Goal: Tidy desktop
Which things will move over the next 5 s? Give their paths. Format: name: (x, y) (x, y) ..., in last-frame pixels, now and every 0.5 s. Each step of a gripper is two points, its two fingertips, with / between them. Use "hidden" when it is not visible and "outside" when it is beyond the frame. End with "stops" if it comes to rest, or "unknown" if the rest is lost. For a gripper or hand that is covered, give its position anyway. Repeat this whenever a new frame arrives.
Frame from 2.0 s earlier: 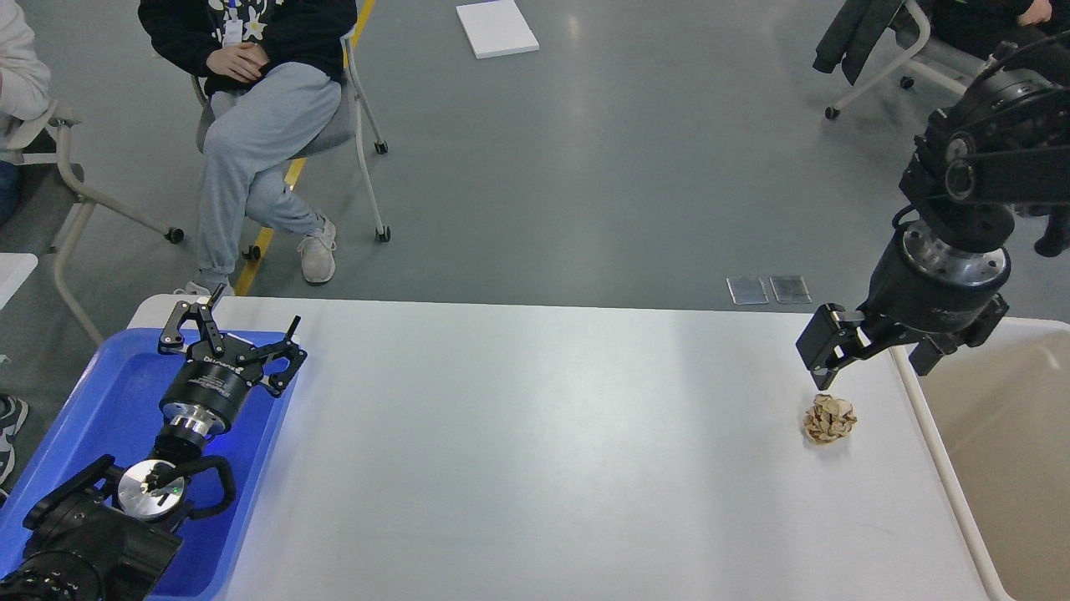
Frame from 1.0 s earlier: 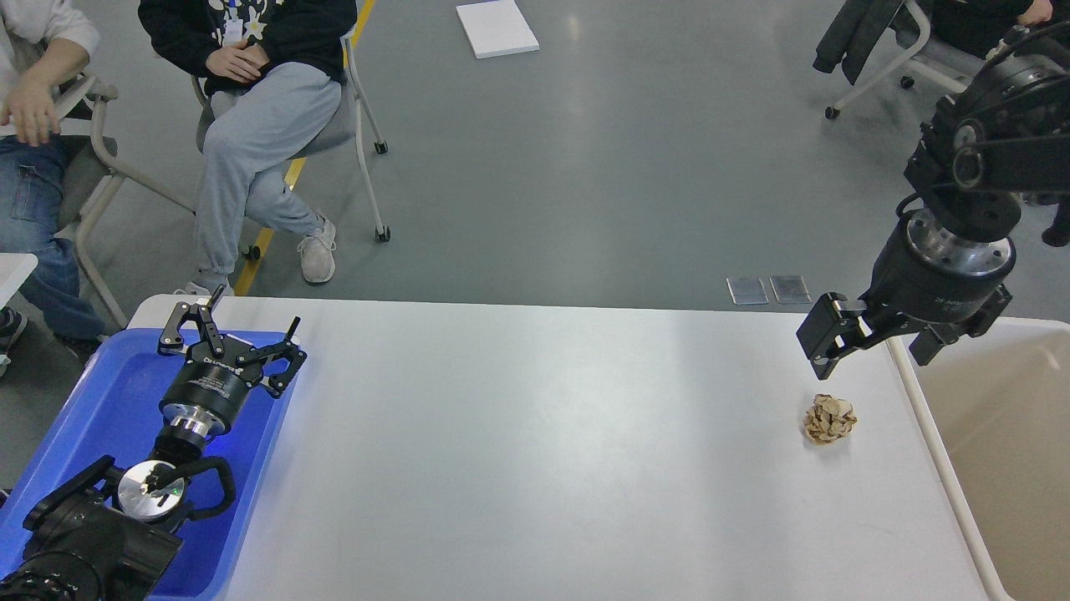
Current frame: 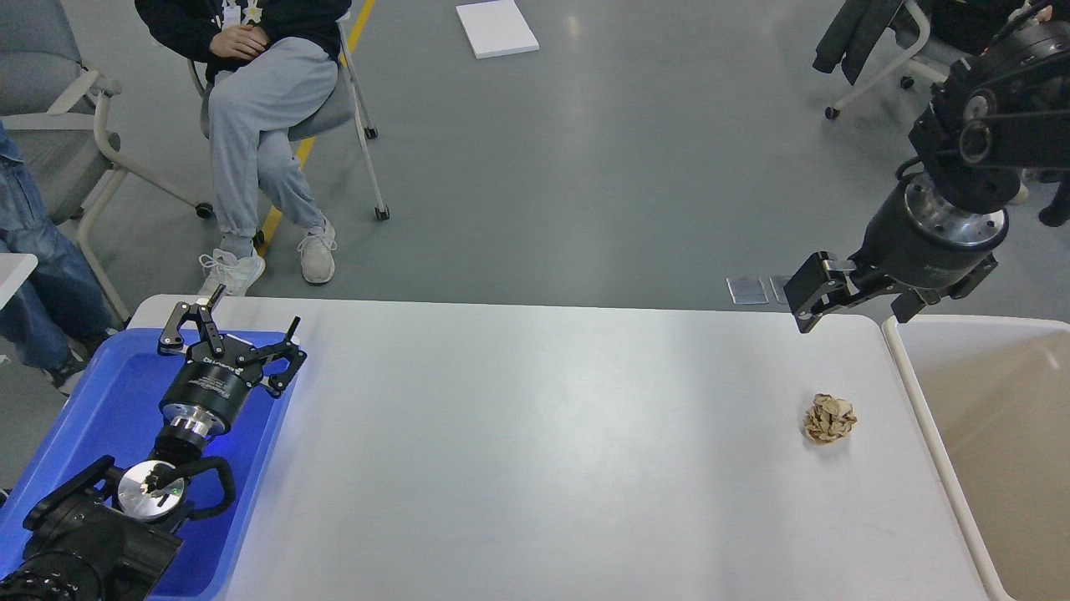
robot's right gripper: (788, 312)/(874, 306) (774, 280)/(853, 277) (768, 290)/(842, 296) (780, 328)/(849, 340) (793, 354)/(859, 365) (819, 383)/(884, 394) (810, 390)/(871, 404) (805, 390)/(865, 405) (810, 398)/(842, 407) (821, 409)/(821, 409) (812, 386)/(812, 386)

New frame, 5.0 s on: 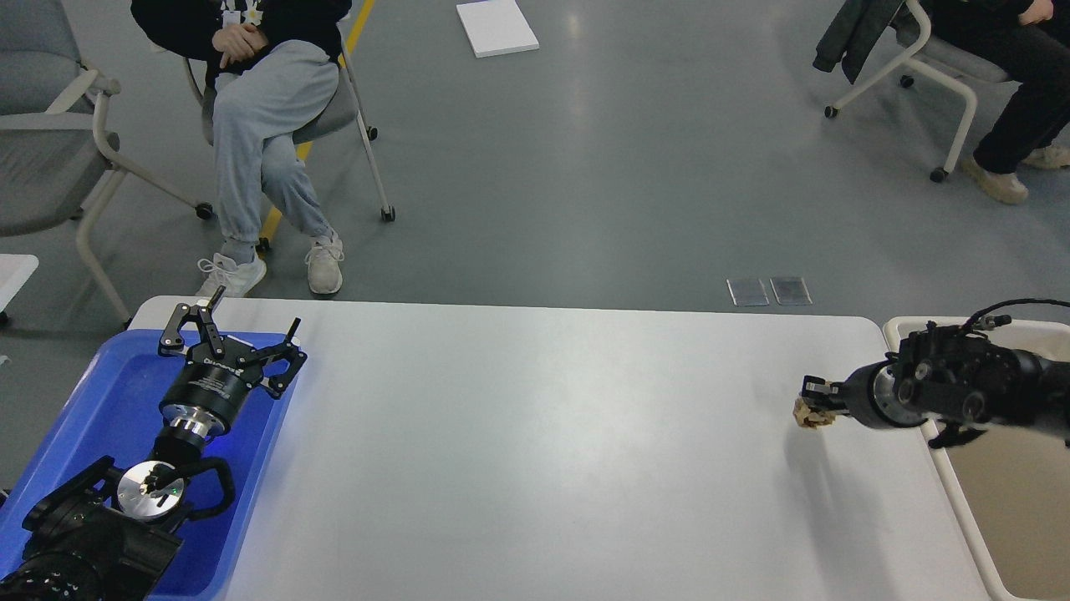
crumpled brown paper ball: (816, 406) (836, 355) (860, 293) (872, 274) (940, 299) (1025, 335) hidden hidden (1063, 448) (1062, 444) (1062, 439)
robot's right gripper: (812, 387)/(812, 387) (827, 344)/(827, 344) (843, 274)/(843, 274) (854, 258)/(854, 258) (915, 281)/(915, 281) (1018, 319)/(1018, 319) outside outside outside outside outside

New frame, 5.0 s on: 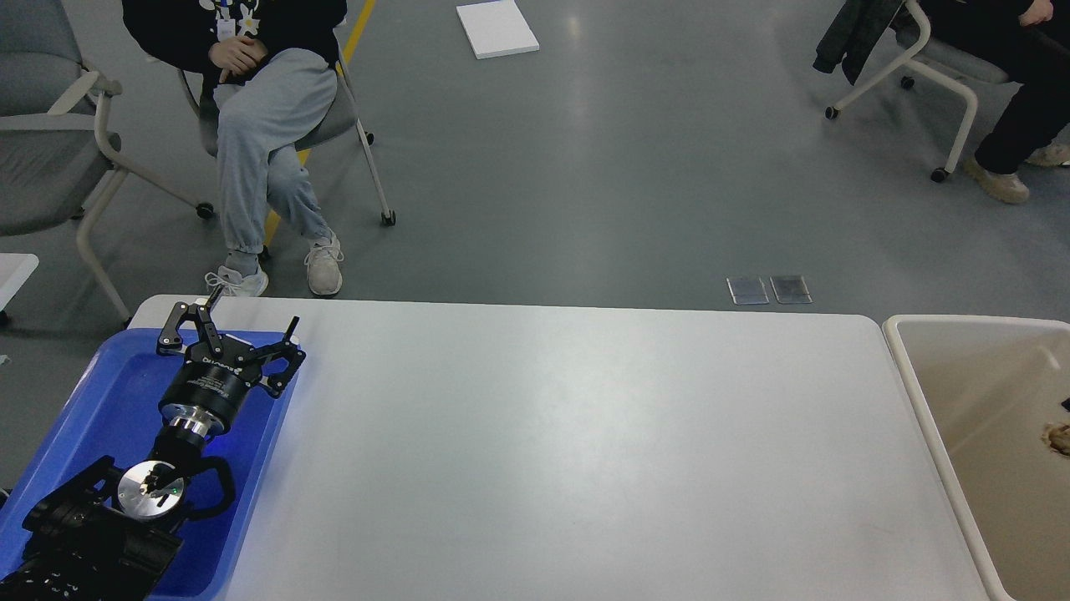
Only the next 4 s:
robot's right gripper: outside outside (1068, 335)/outside (1029, 314)/outside (980, 238)/(997, 302) (940, 169)/(932, 239) (920, 133)/(871, 199) (907, 190)/(845, 238) (914, 242)/(850, 279)

